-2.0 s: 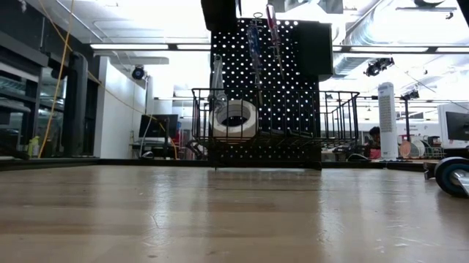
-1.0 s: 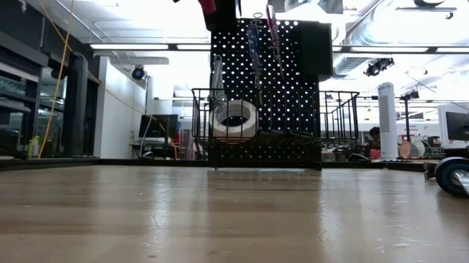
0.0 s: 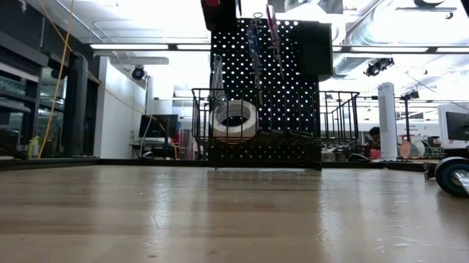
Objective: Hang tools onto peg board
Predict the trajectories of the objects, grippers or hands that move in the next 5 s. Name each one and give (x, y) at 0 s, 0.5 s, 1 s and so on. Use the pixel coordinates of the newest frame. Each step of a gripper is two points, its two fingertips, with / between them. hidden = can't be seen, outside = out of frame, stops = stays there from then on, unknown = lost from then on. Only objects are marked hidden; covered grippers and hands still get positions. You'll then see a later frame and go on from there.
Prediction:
robot's right gripper: outside outside outside (229, 2)/(229, 2) outside outside outside outside outside outside (301, 5)/(301, 6)

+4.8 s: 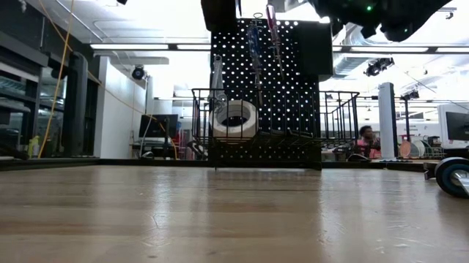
robot's left gripper: outside outside outside outside outside outside stops
robot's right gripper: (304, 5)/(304, 5) (300, 7)/(302, 12) (298, 6)/(300, 13) (299, 6)/(301, 12) outside outside (311, 9)/(316, 13) (320, 12)/(325, 15) (315, 16)/(319, 21) (320, 28)/(325, 34) (312, 43)/(316, 48)

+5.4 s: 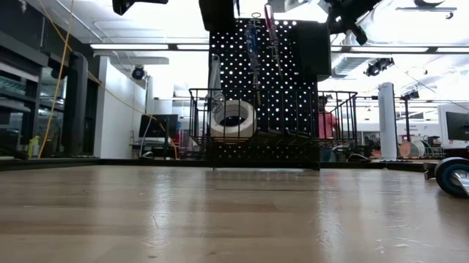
robot's left gripper: (169, 1)/outside (168, 2)/outside outside outside outside outside outside outside outside outside outside
robot's right gripper: (312, 46)/(313, 46) (316, 24)/(316, 25) outside outside outside outside outside outside outside outside outside

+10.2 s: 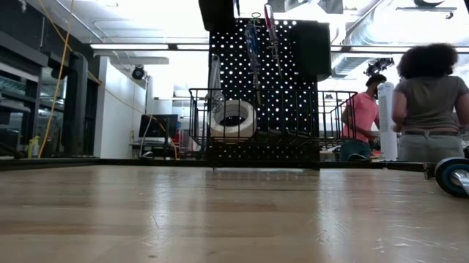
robot's right gripper: outside outside outside (299, 15)/(299, 15) (304, 32)/(304, 32) (301, 40)/(301, 40) (297, 35)/(307, 40) (310, 25)/(321, 29) outside/(319, 3) (360, 13)/(370, 34) (465, 148)/outside

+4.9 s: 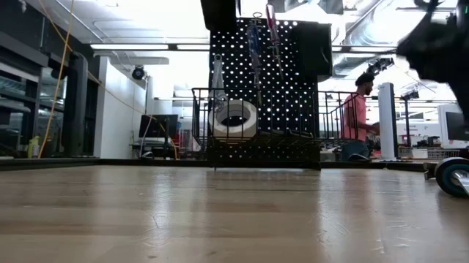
black pegboard with wire basket: (265, 93) (265, 93) (265, 93) (265, 93) (265, 93) (265, 93) (254, 91) (241, 89) (228, 87) stops
robot's left gripper: outside (186, 25)/(186, 25) (197, 56)/(198, 53) (206, 61)/(208, 54) (217, 64)/(218, 56) (223, 65)/(223, 61) (213, 62)/(213, 59) (190, 56)/(189, 53) (185, 55)/(184, 52) stops
robot's right gripper: outside (456, 145)/outside (437, 128)/(467, 138) (425, 124)/(458, 135) (420, 123)/(453, 134) (419, 122)/(452, 133) (415, 119)/(447, 131) (341, 75)/(357, 92) outside (279, 54)/(279, 54) (272, 36)/(272, 36)

